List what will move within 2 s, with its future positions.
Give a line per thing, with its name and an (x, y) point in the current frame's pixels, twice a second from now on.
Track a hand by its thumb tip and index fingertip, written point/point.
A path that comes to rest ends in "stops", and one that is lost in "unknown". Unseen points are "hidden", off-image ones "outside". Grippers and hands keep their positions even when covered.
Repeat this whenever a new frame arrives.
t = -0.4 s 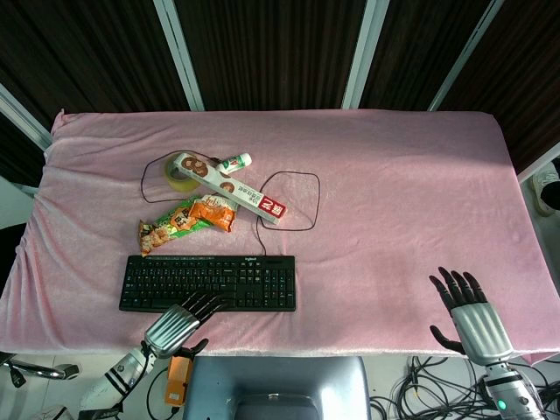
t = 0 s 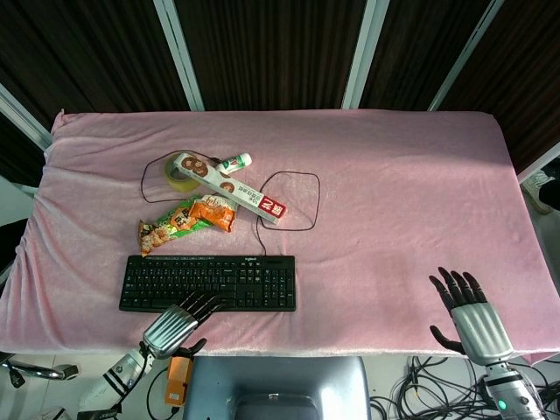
left robot hand: (206, 339)/(225, 304) (108, 322)/(122, 296) (103, 327)/(120, 302) (109, 325)/(124, 300) (111, 325)/(124, 301)

